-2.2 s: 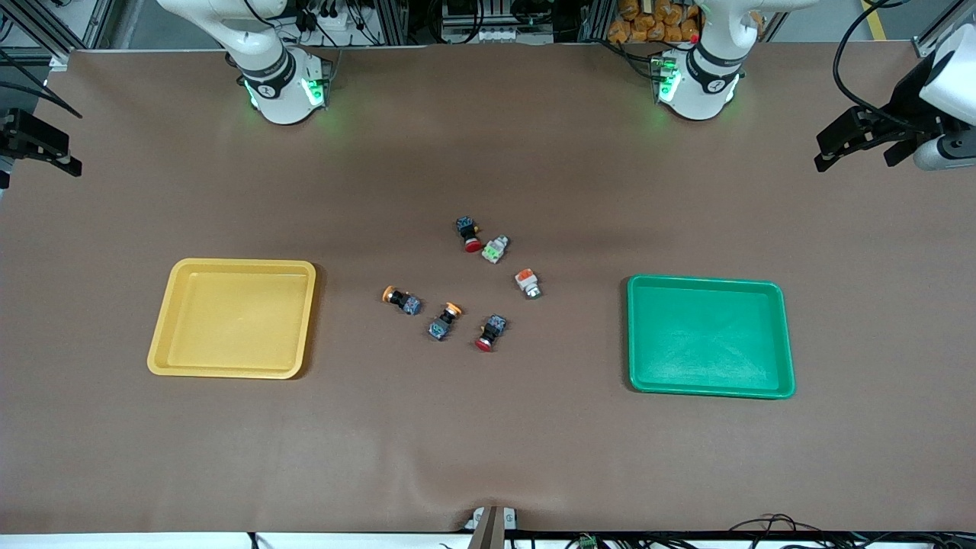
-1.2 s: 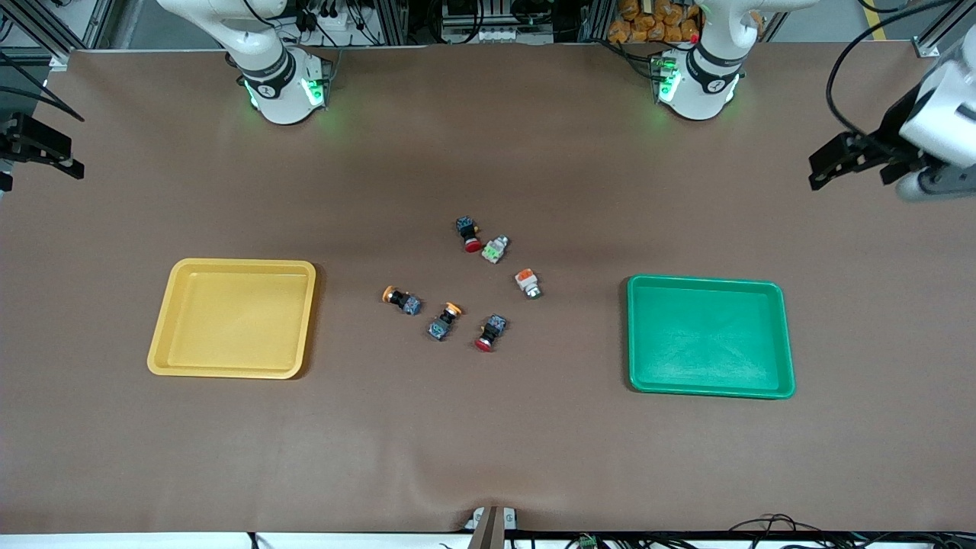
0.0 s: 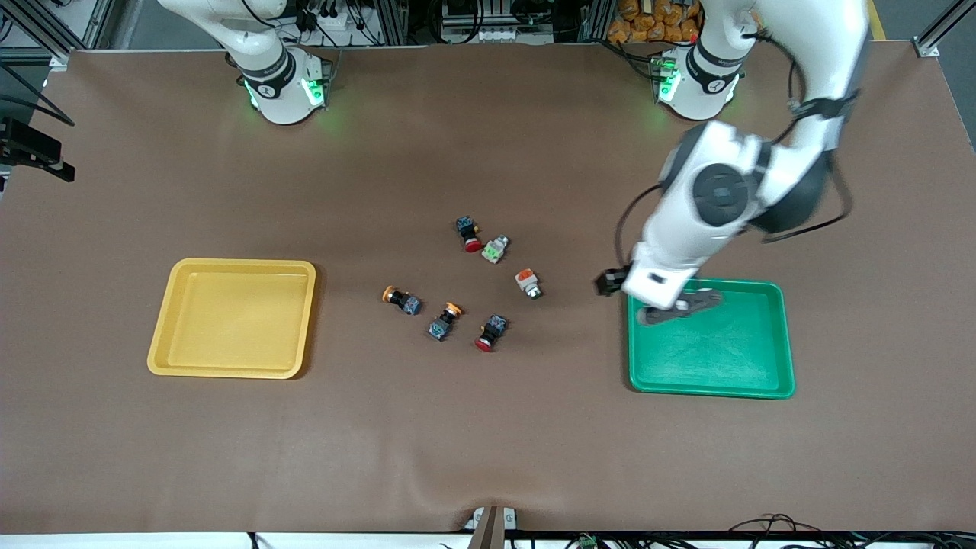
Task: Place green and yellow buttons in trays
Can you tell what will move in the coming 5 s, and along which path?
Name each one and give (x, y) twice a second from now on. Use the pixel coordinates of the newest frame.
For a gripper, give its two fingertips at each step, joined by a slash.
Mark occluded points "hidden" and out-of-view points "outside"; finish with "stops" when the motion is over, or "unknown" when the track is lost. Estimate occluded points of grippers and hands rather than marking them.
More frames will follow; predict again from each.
white button with orange block: (528, 282) (528, 282) hidden hidden hidden hidden hidden hidden (738, 343) stops
yellow-capped black button: (401, 300) (401, 300) (401, 300) (401, 300) (401, 300) (401, 300) (401, 300) (401, 300) (401, 300) (385, 302) (349, 304)
robot's left gripper: (607, 293)/(651, 280) (527, 288)/(565, 271) (511, 285)/(542, 267) (523, 287)/(538, 278) (615, 328)/(630, 318) (710, 343)/(726, 334) (739, 354)/(761, 341) (685, 345)/(721, 323) (569, 305)/(601, 279) (521, 286)/(546, 258) (496, 271)/(521, 244)
robot's right gripper: (7, 186)/(72, 176) (43, 222)/(101, 212) (82, 252)/(133, 244) (89, 265)/(139, 260) (154, 266)/(199, 282) (242, 256)/(276, 288) (326, 268)/(348, 306) (381, 278)/(389, 319) (397, 282)/(403, 321) (399, 286)/(404, 317) (393, 299)/(397, 316)

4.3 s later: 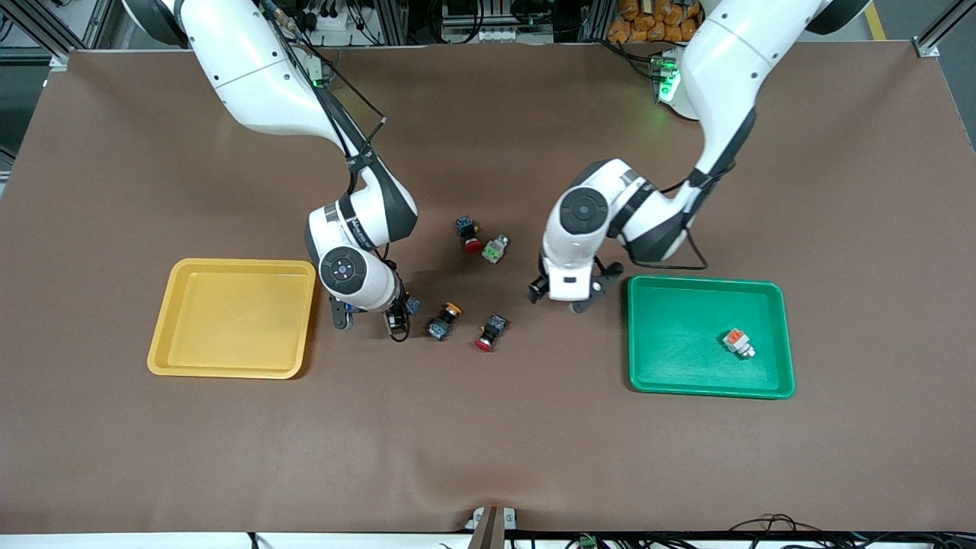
white button with green block: (496, 249) hidden hidden hidden hidden hidden hidden (694, 335) stops
yellow-capped black button: (401, 300) (365, 303) (329, 306) (291, 308) (232, 314) (213, 317) (218, 320) hidden (218, 320) stops
robot's left gripper: (538, 295)/(566, 268) (505, 275)/(530, 247) (491, 269)/(516, 243) (485, 259)/(505, 237) (501, 281)/(519, 263) (585, 340)/(605, 323) (674, 345)/(693, 327) (684, 349)/(714, 323) (725, 343)/(768, 320) (753, 325)/(808, 309) (830, 282)/(894, 272)
robot's right gripper: (398, 282)/(404, 320) (399, 295)/(402, 311) (363, 301)/(368, 319) (284, 304)/(296, 318) (222, 311)/(238, 320) (200, 315)/(217, 323) (195, 315)/(224, 327) (228, 313)/(263, 331) (311, 307)/(347, 325) (390, 294)/(426, 313) (420, 306)/(453, 324)

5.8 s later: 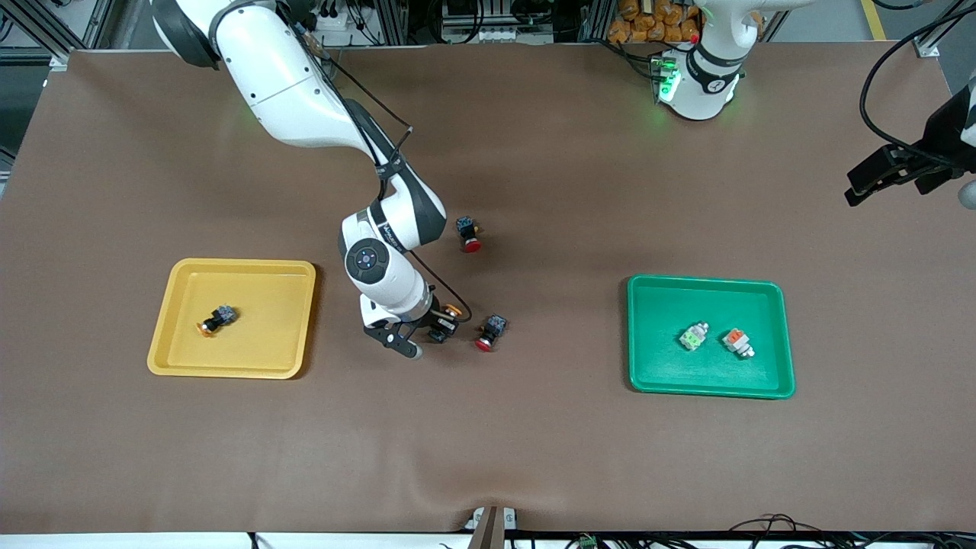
yellow-capped black button: (444, 323) (384, 318) (314, 320) (258, 328) stops
robot's left gripper: (853, 202)/(916, 190) (849, 198)/(914, 189) (829, 194)/(894, 194) (799, 192)/(864, 193) (801, 184)/(866, 184) (805, 179)/(870, 179) (810, 180)/(875, 178) (805, 180)/(868, 178) (799, 179)/(862, 176) (799, 180)/(862, 176) (809, 169)/(875, 166)
robot's right gripper: (436, 325)/(450, 332) (390, 319)/(405, 328) (270, 327)/(287, 332) (253, 330)/(268, 333) (232, 330)/(266, 332) (167, 354)/(211, 355) (67, 291)/(127, 289) (14, 195)/(85, 193) (41, 196)/(107, 194) (53, 193)/(117, 190) (57, 193)/(121, 190)

